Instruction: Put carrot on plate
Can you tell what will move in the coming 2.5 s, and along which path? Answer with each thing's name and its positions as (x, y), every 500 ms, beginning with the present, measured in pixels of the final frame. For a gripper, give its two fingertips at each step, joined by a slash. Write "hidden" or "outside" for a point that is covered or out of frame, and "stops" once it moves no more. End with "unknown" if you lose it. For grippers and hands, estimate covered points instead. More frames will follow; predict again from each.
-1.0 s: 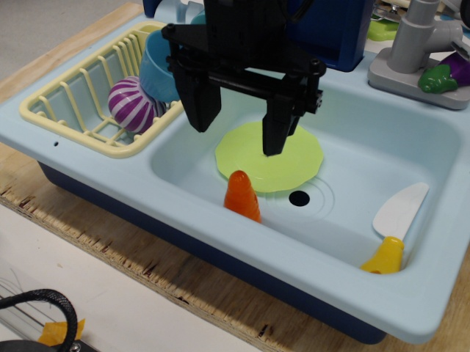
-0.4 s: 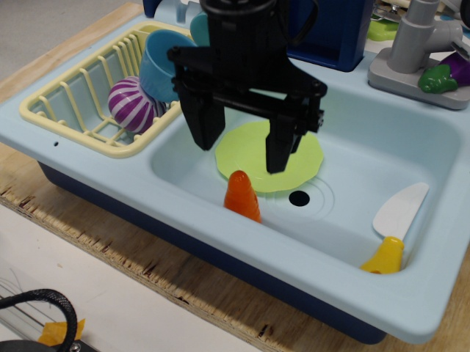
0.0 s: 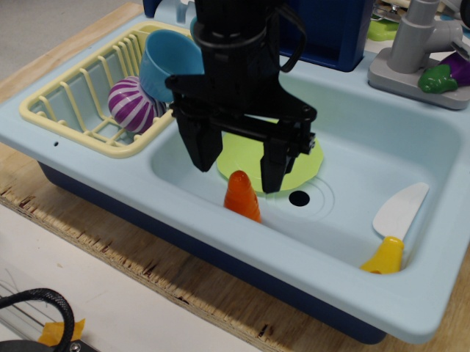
orange toy carrot: (242, 205) (243, 206) (243, 206) (241, 164) (262, 133) (262, 143)
black robot gripper: (205, 171)/(271, 192) (210, 186)/(262, 203) (221, 202)/(252, 212) (219, 156)/(250, 167) (241, 127)/(268, 137) (237, 132)/(270, 144)

